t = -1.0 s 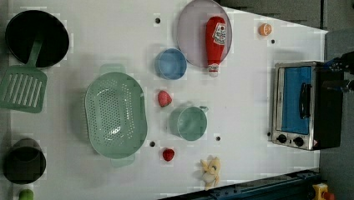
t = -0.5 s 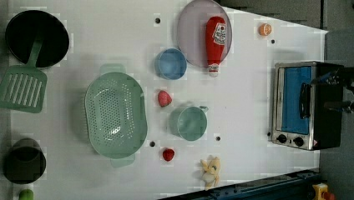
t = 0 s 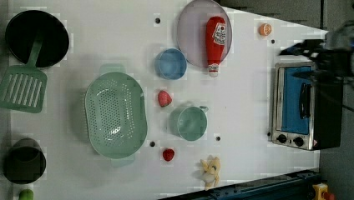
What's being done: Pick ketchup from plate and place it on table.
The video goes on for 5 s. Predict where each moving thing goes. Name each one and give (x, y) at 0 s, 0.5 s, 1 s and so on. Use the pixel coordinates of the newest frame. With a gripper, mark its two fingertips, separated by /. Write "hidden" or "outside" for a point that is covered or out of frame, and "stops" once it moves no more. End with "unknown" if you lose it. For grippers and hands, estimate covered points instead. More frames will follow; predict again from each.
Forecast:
red plush ketchup bottle: (216, 44) (216, 44) (216, 44) (216, 42) (217, 38) (218, 38) (228, 44) (274, 45) (283, 69) (253, 102) (232, 103)
black robot gripper: (279, 53)/(291, 75) (232, 50)/(249, 63) (215, 48)/(231, 57) (211, 45)/(223, 51) (210, 36)/(218, 40) (209, 38)/(218, 42) (219, 45)/(228, 48) (262, 45)/(271, 49) (273, 70)/(282, 73) (245, 100)/(253, 102) (231, 100)/(248, 107)

